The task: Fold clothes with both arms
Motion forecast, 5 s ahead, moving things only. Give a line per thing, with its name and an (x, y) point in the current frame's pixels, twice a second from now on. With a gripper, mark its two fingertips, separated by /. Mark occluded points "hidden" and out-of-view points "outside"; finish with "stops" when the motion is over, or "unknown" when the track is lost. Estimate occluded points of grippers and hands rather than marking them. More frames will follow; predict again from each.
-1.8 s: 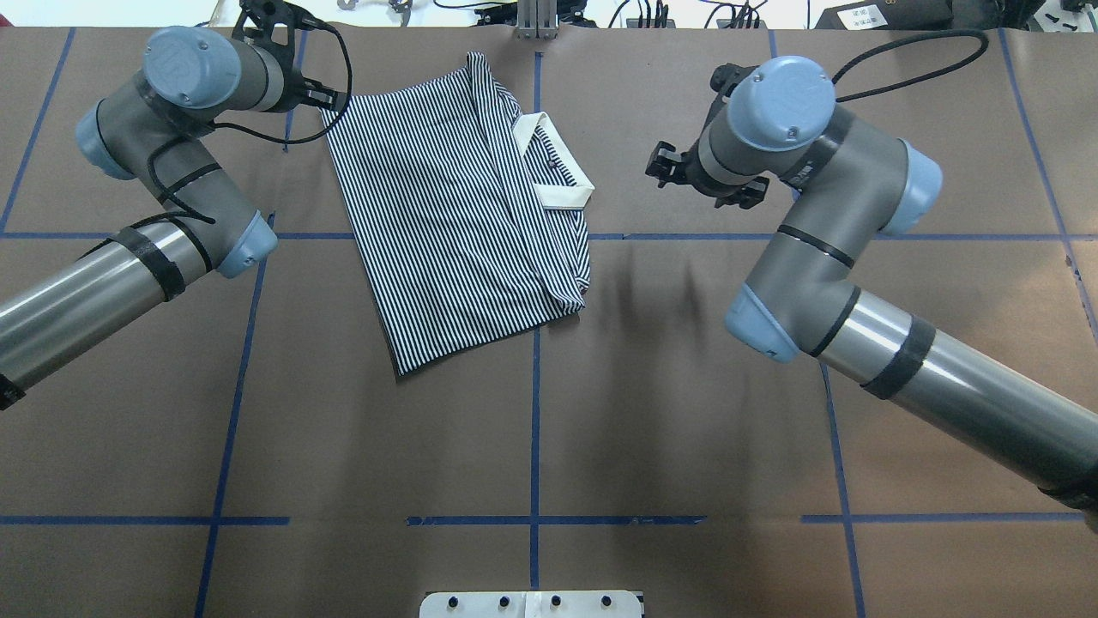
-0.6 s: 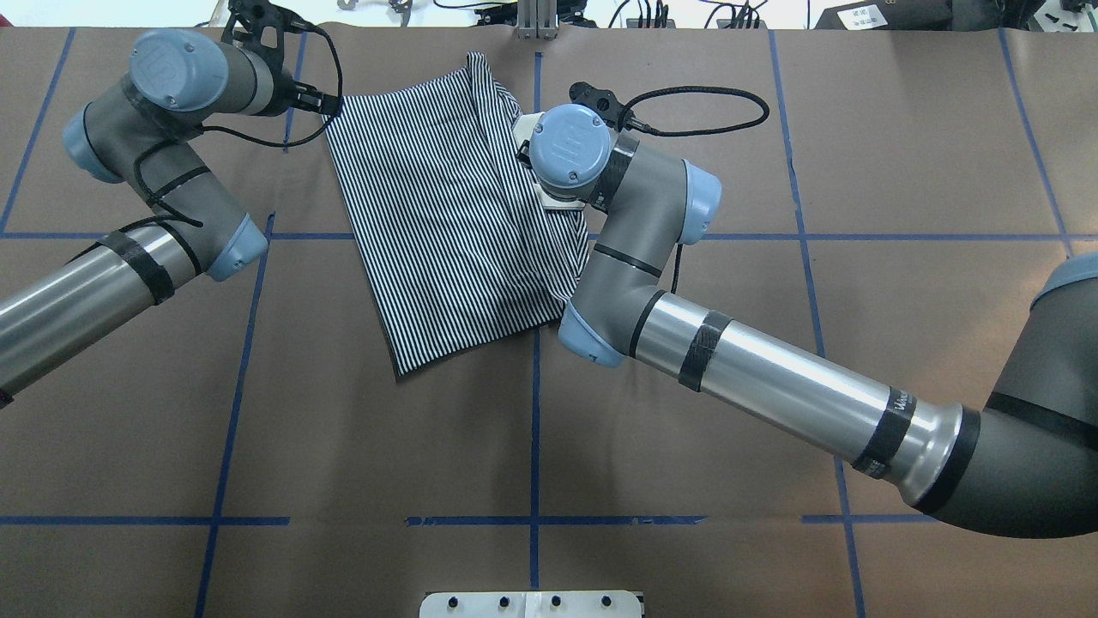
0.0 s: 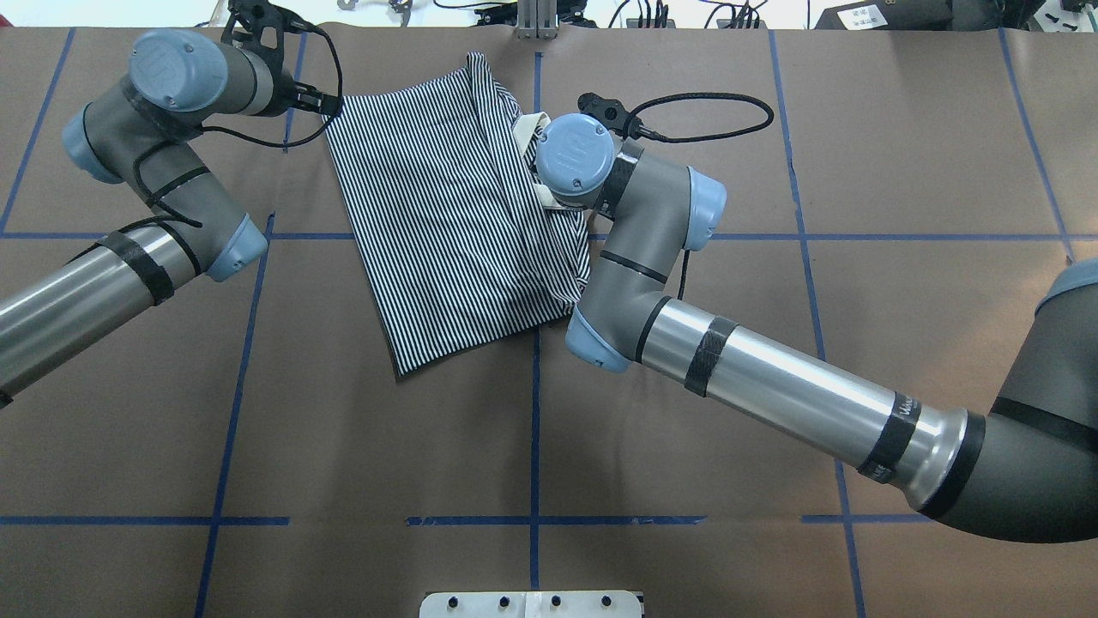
striped shirt with white collar: (460, 215) (460, 215) (481, 218) (516, 229) (538, 239) stops
robot's right gripper: (562, 185)/(594, 203) (576, 192)/(581, 195) (594, 196)/(597, 198) (642, 239)/(646, 241) (663, 253)/(666, 255) (663, 251)/(688, 265) (649, 269)/(710, 285) (609, 337)/(674, 337) (603, 366)/(646, 354) (605, 370)/(638, 359) (624, 350)/(624, 350)

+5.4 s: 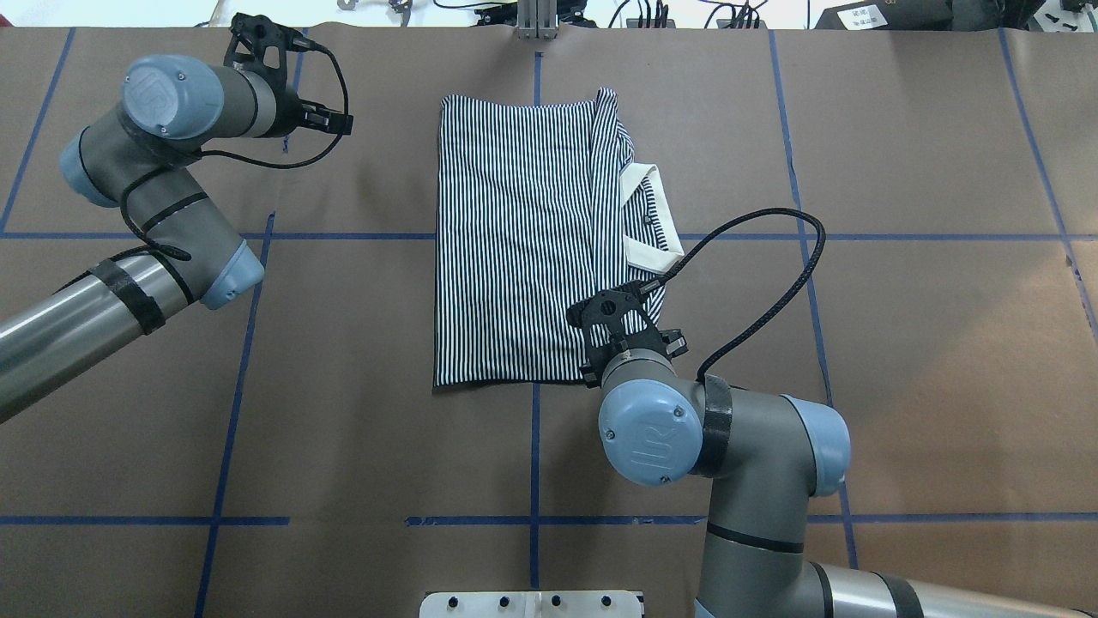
robot's left gripper: (291, 104)/(346, 121) (298, 111)/(353, 128) (300, 112)/(354, 129) (305, 112)/(359, 130) (334, 146)/(387, 156) (372, 263)/(425, 254) (426, 364)/(460, 345) (434, 384)/(464, 366) (441, 386)/(469, 369) (447, 388)/(472, 373) (460, 382)/(461, 381)
robot's right gripper: (629, 342)/(629, 342) (662, 351)/(662, 350) (671, 379)/(676, 378) (636, 372)/(696, 365) (624, 356)/(691, 354) (640, 344)/(699, 365) (647, 334)/(701, 363) stops

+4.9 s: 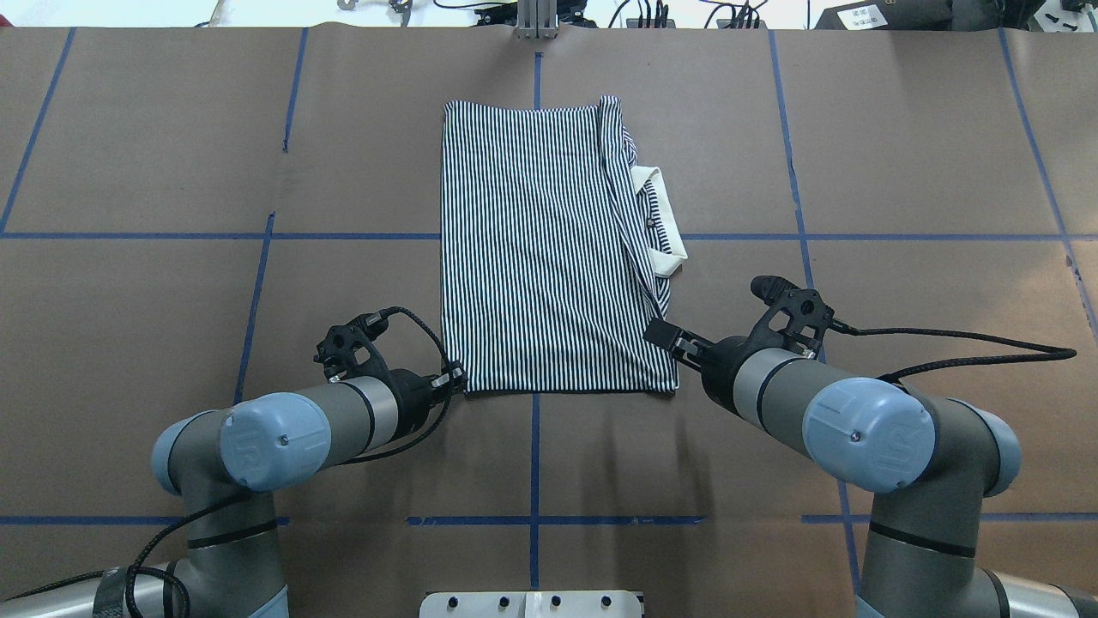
striped shirt with white collar: (552, 249) (552, 249) (552, 249) (552, 249) (552, 249) (552, 249) (552, 249) (552, 249) (552, 249) (540, 289) (523, 342)
robot's left gripper: (455, 385)/(466, 378) (460, 382)/(461, 381) (461, 382)/(463, 381) (462, 382)/(463, 382) (463, 382)/(464, 382) (463, 383)/(464, 382) (463, 383)/(464, 382) (463, 385)/(464, 384) (464, 387)/(465, 386) (465, 388)/(467, 387) (425, 418)/(427, 417)
robot's right gripper: (652, 331)/(707, 360) (642, 326)/(690, 359) (634, 334)/(676, 365) (625, 346)/(668, 376) (624, 349)/(665, 378) (621, 348)/(662, 377) (620, 349)/(655, 374) (624, 348)/(647, 365) (634, 355)/(635, 356) (635, 354)/(636, 355) (657, 398)/(658, 399)

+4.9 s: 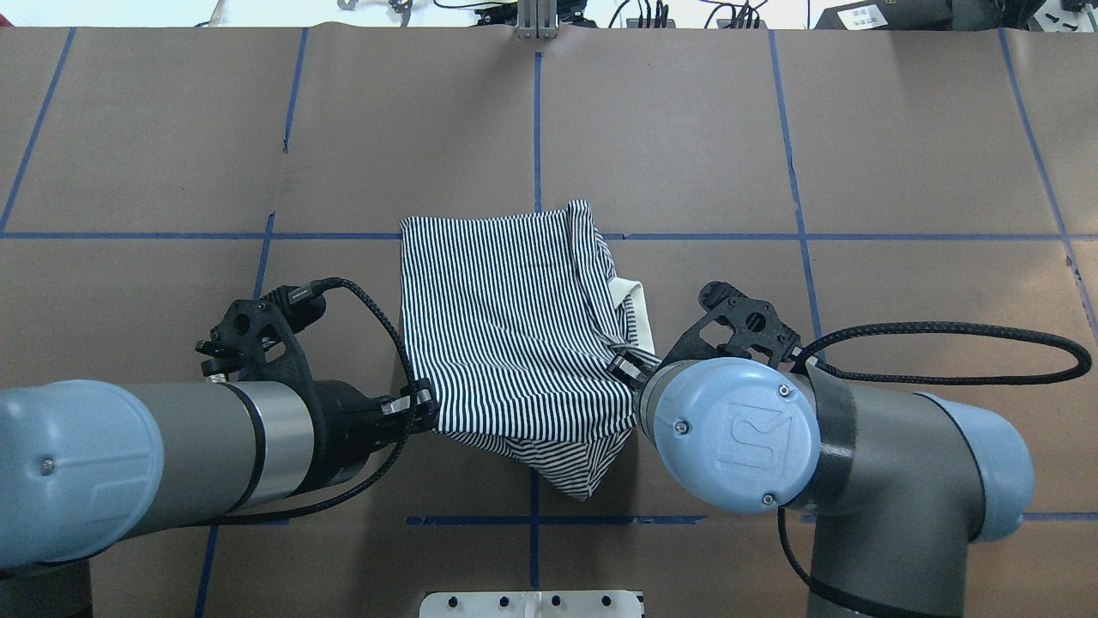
striped shirt with white collar: (523, 340) (519, 350) (513, 331) (506, 312) stops
robot's left gripper: (430, 414)/(431, 414) (422, 372)/(424, 371) (415, 276)/(416, 275) (416, 228)/(417, 227) (408, 224)/(409, 223) (390, 212)/(419, 210) (356, 190)/(416, 193) (315, 156)/(375, 167) (239, 114)/(299, 135) (218, 105)/(278, 128) (216, 108)/(275, 131)
robot's right gripper: (654, 393)/(656, 394) (619, 361)/(621, 362) (575, 301)/(577, 302) (573, 269)/(574, 270) (588, 245)/(589, 246) (575, 227)/(595, 238) (546, 214)/(604, 240) (512, 287)/(576, 306) (479, 343)/(541, 353) (453, 363)/(508, 360) (471, 384)/(512, 373)

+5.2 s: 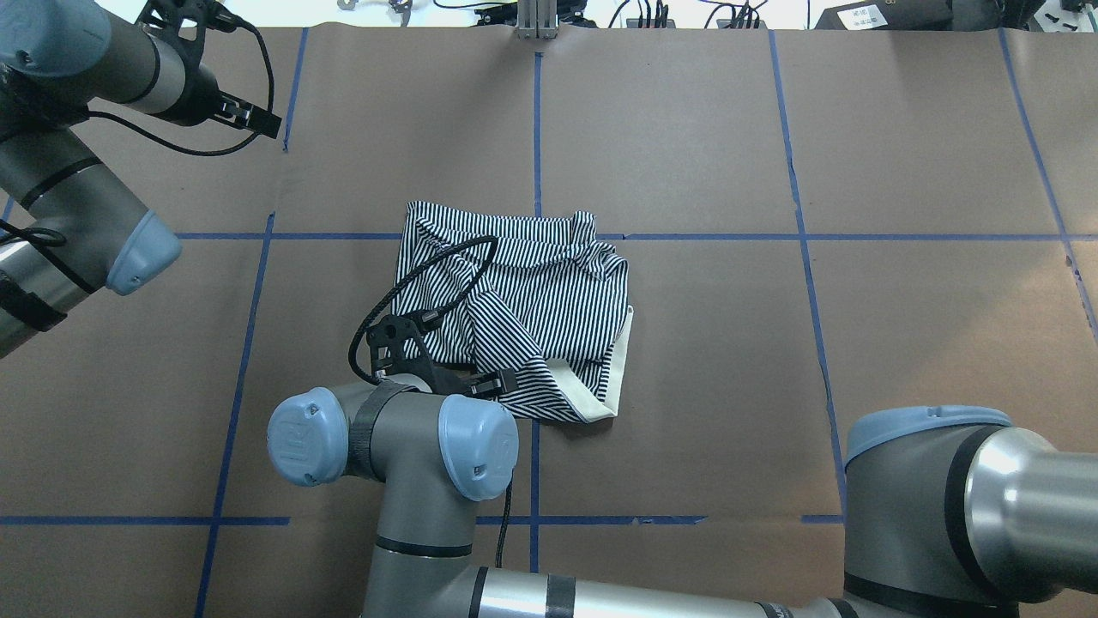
striped shirt with white collar: (511, 306) (511, 306) (511, 306) (511, 302) (511, 291) (512, 279) stops
robot's left gripper: (215, 108)/(275, 131) (215, 108)/(275, 131) (215, 108)/(275, 130) (217, 107)/(277, 129) (216, 108)/(276, 129) (213, 112)/(274, 130) (213, 112)/(275, 129) (216, 111)/(277, 129) (200, 125)/(260, 146) (49, 96)/(110, 133) outside
robot's right gripper: (473, 390)/(511, 379) (479, 394)/(512, 383) (492, 389)/(506, 385) (506, 361)/(506, 361) (542, 260)/(543, 259) (575, 204)/(576, 204) (574, 199)/(582, 196) (554, 178)/(604, 165) (643, 160)/(707, 147) (866, 186)/(933, 163) (1050, 251)/outside

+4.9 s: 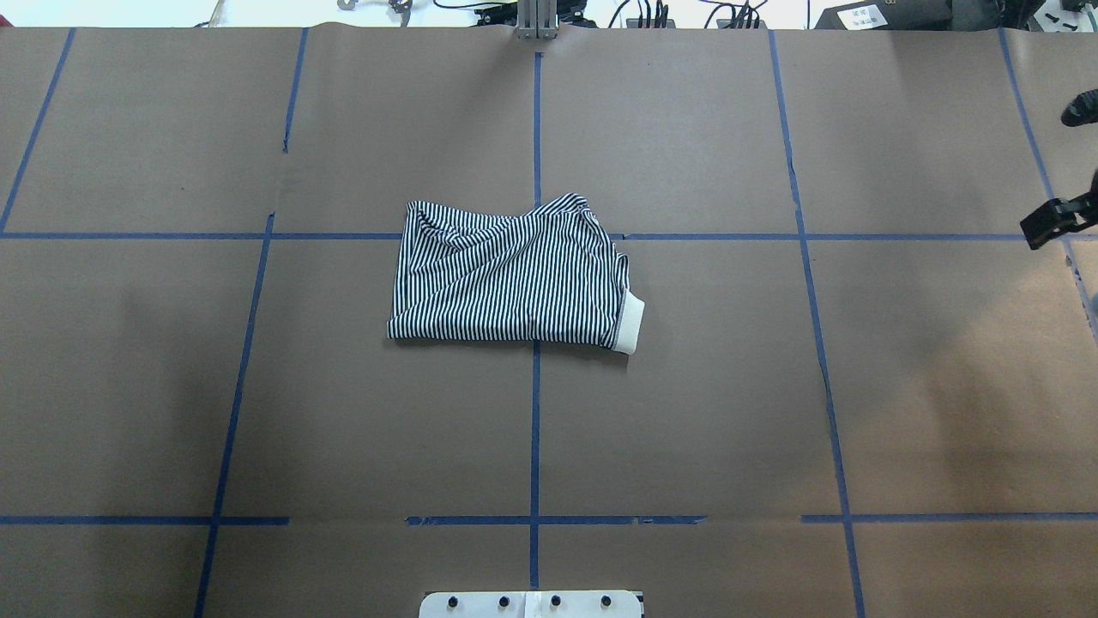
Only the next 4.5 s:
robot's right gripper: (1026, 241)/outside outside outside outside outside stops

